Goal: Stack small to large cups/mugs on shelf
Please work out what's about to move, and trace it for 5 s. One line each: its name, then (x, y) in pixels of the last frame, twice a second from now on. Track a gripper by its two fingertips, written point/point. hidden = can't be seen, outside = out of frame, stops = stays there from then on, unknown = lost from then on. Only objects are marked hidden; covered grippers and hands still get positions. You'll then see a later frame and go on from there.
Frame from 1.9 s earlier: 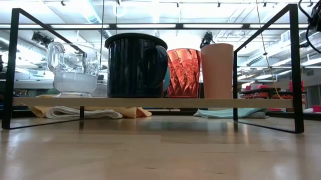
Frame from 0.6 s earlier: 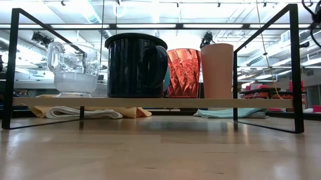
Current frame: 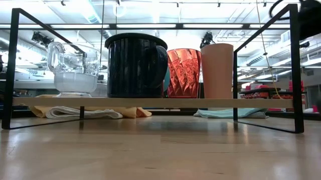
tall black tumbler: (320, 104) (314, 106) (307, 106) (319, 105) hidden hidden hidden (320, 105) hidden (304, 54) (288, 29)
robot's right gripper: outside outside/(320, 75) (286, 61)/(282, 74) (305, 60)/(300, 76) outside/(320, 74) outside outside outside outside outside outside

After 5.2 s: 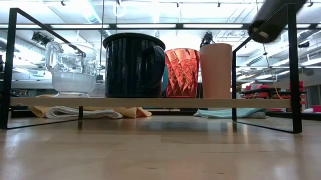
tall black tumbler: (278, 12) (253, 6) (221, 0) hidden (175, 13) (177, 29) (175, 42) (173, 46) (175, 51) (181, 56) (179, 54)
wooden shelf with black metal frame: (150, 85) (143, 85) (115, 85) stops
clear glass mug: (72, 69) (67, 69) (44, 69) stops
dark enamel mug: (134, 66) (128, 66) (106, 66) stops
shiny red faceted cup: (182, 73) (178, 73) (161, 73) stops
pink plastic cup: (216, 71) (212, 71) (196, 71) stops
teal mug: (155, 79) (151, 79) (134, 79) stops
robot's right gripper: outside outside outside outside outside outside (197, 11)/(197, 11) (194, 15)/(194, 15) (194, 16)/(194, 16) (200, 26)/(200, 26) (202, 20)/(198, 26)

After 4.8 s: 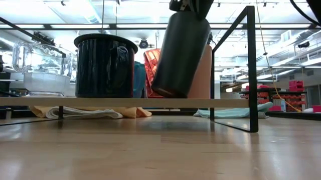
tall black tumbler: (182, 55) (176, 54) (170, 55) stops
robot's left gripper: outside outside outside outside outside outside outside outside (142, 44)/(146, 42) (129, 46)/(131, 45) (122, 49)/(125, 47)
robot's right gripper: (203, 21)/(200, 24) (200, 20)/(195, 27) (192, 20)/(188, 27) (191, 15)/(186, 22) outside outside outside outside outside outside outside/(244, 7)

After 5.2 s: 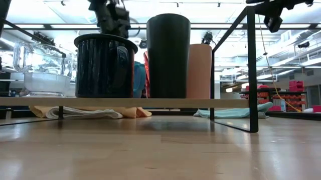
robot's left gripper: (118, 57)/(120, 55) (114, 71)/(118, 69) (110, 73)/(116, 69) (105, 82)/(111, 79) (105, 89)/(111, 88) (107, 89)/(110, 88) (110, 85)/(111, 85) (149, 58)/(149, 58) (168, 67)/(169, 65) (160, 66)/(167, 59) (123, 67)/(128, 62)
robot's right gripper: (245, 4)/(244, 12) (246, 5)/(245, 13) (249, 7)/(247, 15) (247, 2)/(246, 10) stops

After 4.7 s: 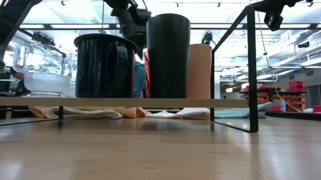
robot's left gripper: (138, 67)/(145, 61) (120, 67)/(125, 62) (110, 65)/(116, 61) (111, 64)/(117, 60) (111, 64)/(117, 60) (110, 61)/(116, 59) (102, 50)/(110, 47) (103, 49)/(110, 46) (105, 67)/(110, 65) (115, 43)/(118, 40) (117, 37)/(119, 34)
robot's right gripper: (247, 1)/(245, 9) (247, 0)/(245, 9) outside/(244, 8) outside/(244, 7) outside/(245, 7) outside/(245, 7) outside/(218, 1) (174, 5)/(173, 11) outside/(150, 2) (138, 16)/(136, 21) (134, 26)/(133, 30)

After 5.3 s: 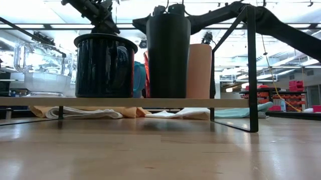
robot's right gripper: (133, 19)/(133, 22) (132, 40)/(131, 44) (124, 57)/(125, 62) (126, 77)/(127, 81) (125, 94)/(125, 94) (128, 98)/(128, 99) (129, 100)/(130, 100) (130, 99)/(130, 99) (130, 94)/(130, 94) (119, 88)/(124, 91) (125, 99)/(132, 103)

